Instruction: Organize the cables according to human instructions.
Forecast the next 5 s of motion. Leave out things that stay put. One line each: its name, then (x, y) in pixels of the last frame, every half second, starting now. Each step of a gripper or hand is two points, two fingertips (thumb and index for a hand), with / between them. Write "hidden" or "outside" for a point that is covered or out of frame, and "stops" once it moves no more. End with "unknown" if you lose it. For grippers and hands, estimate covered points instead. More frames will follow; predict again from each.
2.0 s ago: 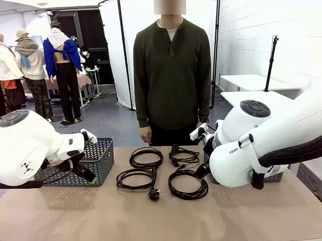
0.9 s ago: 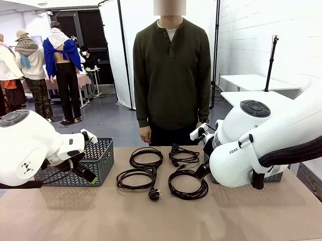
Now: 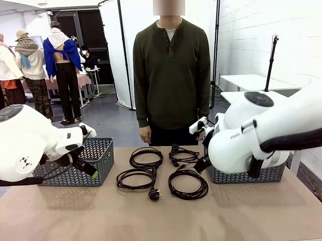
hand on the left: (150, 140)/(150, 144) (150, 140)/(150, 144) (150, 140)/(150, 144) (151, 140)/(151, 143) (153, 140)/(153, 143) (157, 138)/(157, 142) (160, 137)/(159, 141) (162, 136)/(160, 140) (156, 138)/(156, 141) (151, 139)/(151, 143) (149, 139)/(149, 143)
hand on the right: (197, 137)/(198, 140) (197, 137)/(198, 140) (197, 136)/(198, 140) (198, 136)/(199, 140) (210, 132)/(216, 136) (218, 132)/(230, 134) (220, 133)/(234, 134) (221, 133)/(236, 135) (221, 132)/(235, 134) stops
robot's left gripper: (95, 177)/(80, 168) (91, 163)/(76, 154) (81, 155)/(69, 146) stops
robot's right gripper: (213, 163)/(197, 174) (222, 149)/(209, 160) (226, 144)/(217, 154) (226, 144)/(217, 154) (227, 144)/(219, 154) (227, 144)/(218, 154) (227, 144)/(218, 154) (227, 144)/(218, 154) (224, 144)/(215, 155) (211, 142)/(196, 151) (197, 145)/(179, 152)

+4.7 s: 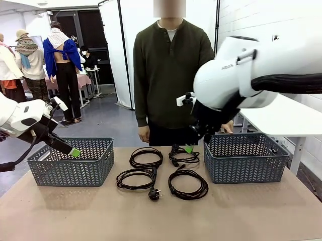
robot's right gripper: (207, 143)/(190, 151) (194, 147)/(176, 154) (194, 147)/(175, 153) (193, 151)/(173, 156) (189, 157)/(167, 161) (185, 163)/(163, 164) (185, 168)/(163, 169) (185, 167)/(163, 168) (184, 168)/(162, 169) (182, 176)/(160, 176) (182, 178)/(160, 177)

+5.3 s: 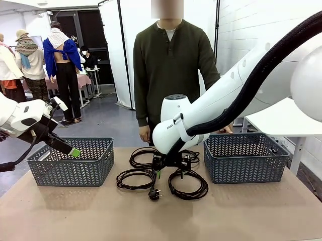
coiled black cable: (188, 184) (188, 184) (188, 184) (188, 184) (188, 184) (189, 184) (189, 178) (187, 163) (188, 148) (199, 136) (204, 136)
robot's right gripper: (181, 178)/(159, 177) (184, 181)/(163, 180) (185, 181)/(164, 180) (184, 182)/(163, 182) (184, 183)/(164, 183) (176, 184)/(168, 184) (172, 185)/(169, 185) (166, 169)/(163, 169) (169, 153)/(166, 154) (187, 145)/(186, 147) (195, 146)/(194, 148)

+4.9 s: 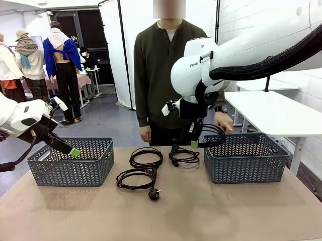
coiled black cable: (204, 136) (202, 136) (218, 130) (231, 129) (236, 131) (237, 133) (239, 155) (241, 167) stops
hand on the right: (218, 131)/(231, 133) (202, 134)/(205, 138) (200, 135)/(201, 139) (199, 136)/(200, 139) stops
robot's right gripper: (195, 146)/(194, 148) (194, 147)/(193, 148) (214, 139)/(213, 140) (229, 138)/(229, 140) (237, 142)/(238, 143) (238, 143)/(239, 145) (238, 144)/(239, 147) (238, 140)/(241, 148) (239, 136)/(243, 147) stops

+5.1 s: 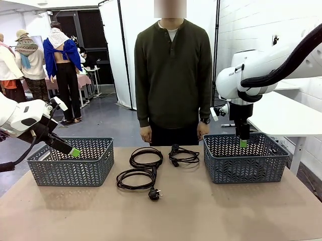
hand on the left: (151, 140)/(151, 143) (151, 140)/(151, 143) (151, 140)/(151, 143) (150, 140)/(150, 143) (150, 140)/(150, 143) (152, 140)/(151, 143) (154, 140)/(153, 143) (157, 138)/(156, 141) (159, 135)/(158, 139) (158, 135)/(157, 139) (154, 138)/(154, 141)
hand on the right: (198, 136)/(199, 140) (198, 136)/(199, 140) (198, 136)/(198, 140) (197, 137)/(198, 141) (198, 137)/(198, 141) (205, 134)/(208, 138) (216, 131)/(224, 134) (222, 131)/(234, 133) stops
robot's right gripper: (239, 136)/(243, 147) (239, 136)/(243, 147) (234, 133)/(236, 144) (227, 139)/(223, 150) (218, 151)/(214, 165) (218, 151)/(214, 165) (219, 151)/(214, 165) (219, 151)/(214, 165) (219, 151)/(214, 165) (219, 151)/(214, 165) (215, 149)/(209, 161)

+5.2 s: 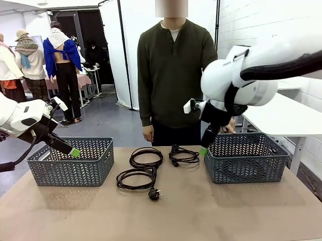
robot's right gripper: (209, 144)/(201, 154) (195, 135)/(181, 141) (186, 134)/(171, 138) (186, 133)/(170, 137) (186, 136)/(168, 138) (184, 137)/(166, 137) (181, 141)/(163, 141) (182, 147)/(164, 147) (182, 148)/(164, 148) (182, 148)/(164, 148) (181, 152)/(163, 152)

